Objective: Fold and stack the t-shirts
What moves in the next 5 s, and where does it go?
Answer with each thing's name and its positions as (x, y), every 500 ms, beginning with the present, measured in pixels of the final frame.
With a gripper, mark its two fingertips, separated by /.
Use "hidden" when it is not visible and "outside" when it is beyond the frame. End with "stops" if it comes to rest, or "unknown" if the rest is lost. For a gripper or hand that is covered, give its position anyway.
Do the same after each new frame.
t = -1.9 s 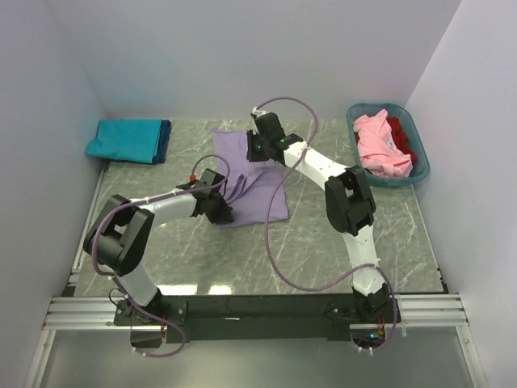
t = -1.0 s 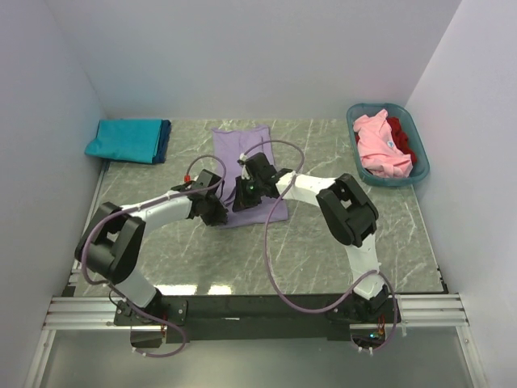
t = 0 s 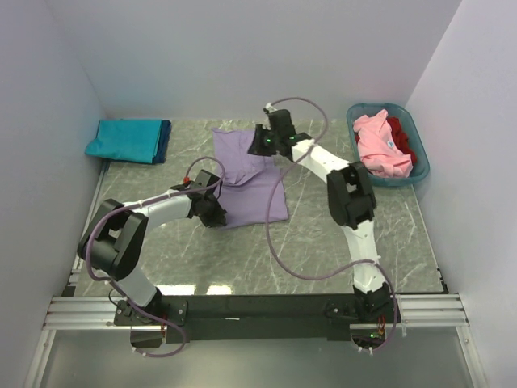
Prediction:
robot's left gripper: (224, 223)/(225, 223) (222, 219)/(223, 218) (222, 223)/(223, 223) (219, 216)/(221, 215) (224, 174)/(225, 173) (220, 174)/(223, 171) (220, 189)/(230, 182) (224, 218)/(227, 215) (219, 218)/(224, 214) (219, 223)/(223, 220) (218, 223)/(222, 219)
robot's right gripper: (247, 152)/(251, 153) (235, 193)/(238, 193) (223, 186)/(226, 186) (244, 159)/(247, 159) (255, 161)/(257, 162) (269, 167)/(270, 169) (257, 182)/(259, 183) (273, 209)/(275, 211) (244, 212)/(246, 213) (241, 220)/(242, 221) (266, 214)/(267, 216)

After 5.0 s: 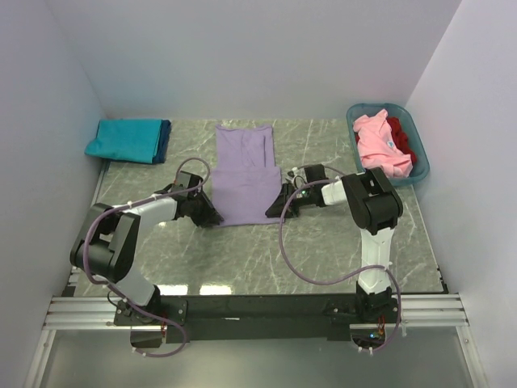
purple t-shirt: (246, 177) (246, 177) (246, 177) (246, 177) (246, 177) (246, 177) (246, 180) (253, 218) (254, 223) (255, 219) (254, 215)
robot's left gripper: (218, 223)/(222, 219) (199, 226)/(216, 215) (206, 226)/(220, 220) (215, 225)/(219, 223) (219, 224)/(219, 224) (219, 224)/(219, 224) (219, 224)/(219, 224) (221, 261)/(221, 261) (226, 260)/(226, 260) (220, 237)/(220, 237) (216, 211)/(216, 211)
robot's right gripper: (266, 214)/(267, 216) (273, 205)/(278, 207) (280, 211)/(292, 211) (280, 215)/(292, 215) (277, 218)/(287, 219) (277, 222)/(285, 223) (279, 223)/(279, 223) (299, 259)/(299, 259) (304, 239)/(304, 239) (292, 205)/(292, 205) (283, 183)/(283, 183)

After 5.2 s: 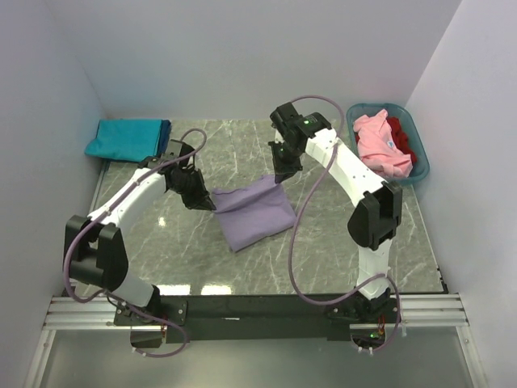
purple t-shirt: (254, 213) (253, 209) (253, 207) (254, 206) (256, 206) (257, 203) (258, 202) (258, 200) stops
robot's left gripper: (215, 208)/(215, 208) (214, 197)/(214, 197) (213, 197)/(213, 197) (212, 191)/(212, 191) (216, 187)/(216, 187) (222, 180)/(222, 180) (223, 179)/(226, 178) (213, 171)/(231, 165) (235, 176)/(248, 172) (237, 169)/(250, 163) (228, 165)/(245, 157)
robot's right gripper: (278, 181)/(278, 181) (273, 169)/(273, 169) (271, 176)/(271, 176) (276, 176)/(276, 176) (281, 175)/(281, 175) (286, 176)/(286, 176) (288, 175)/(290, 176) (276, 167)/(282, 168) (264, 176)/(268, 178) (278, 165)/(280, 168) (275, 163)/(277, 166)

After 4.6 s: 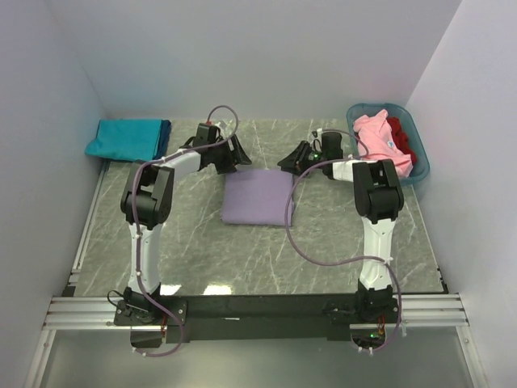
purple t-shirt: (258, 197) (258, 197) (258, 198) (258, 198) (258, 198) (258, 198) (258, 198) (258, 198) (255, 200) (252, 203) (246, 199)
robot's left gripper: (236, 169)/(250, 162) (230, 178)/(244, 171) (230, 209)/(239, 202) (235, 212)/(246, 207) (229, 221)/(240, 214) (181, 210)/(202, 196) (155, 225)/(176, 208) (159, 221)/(179, 204) (181, 221)/(199, 204) (211, 209)/(226, 191) (225, 215)/(237, 200)
robot's right gripper: (278, 164)/(281, 167) (273, 178)/(275, 181) (284, 199)/(287, 202) (269, 211)/(272, 213) (281, 219)/(284, 222) (254, 205)/(262, 203) (226, 227)/(234, 217) (225, 229)/(229, 222) (228, 222)/(228, 222) (226, 215)/(226, 215) (227, 216)/(227, 216)

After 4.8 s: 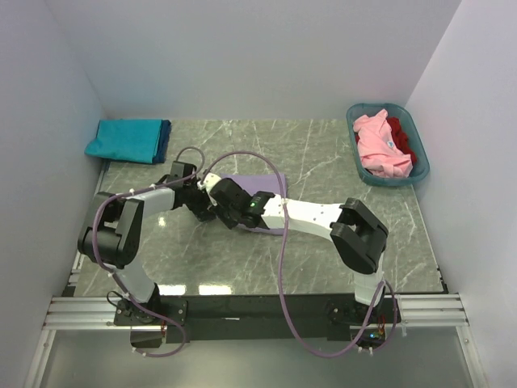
purple t-shirt: (251, 204) (240, 193) (228, 183) (205, 166) (182, 149) (160, 136) (144, 130) (135, 131) (130, 134) stops
robot's left gripper: (219, 215)/(233, 196) (230, 211)/(231, 211) (211, 183)/(212, 183) (172, 154)/(172, 154) (156, 138)/(157, 138) (138, 128)/(138, 128) (119, 121)/(120, 121) (105, 124)/(106, 124) (89, 138)/(109, 127) (93, 131)/(115, 114) (115, 156)/(142, 137)
robot's right gripper: (226, 216)/(226, 216) (227, 216)/(227, 216) (234, 219)/(248, 210) (267, 220)/(288, 212) (273, 222)/(294, 216) (274, 215)/(295, 210) (275, 214)/(294, 208) (275, 214)/(294, 209) (276, 215)/(295, 209) (309, 192)/(331, 193) (360, 177)/(389, 189)

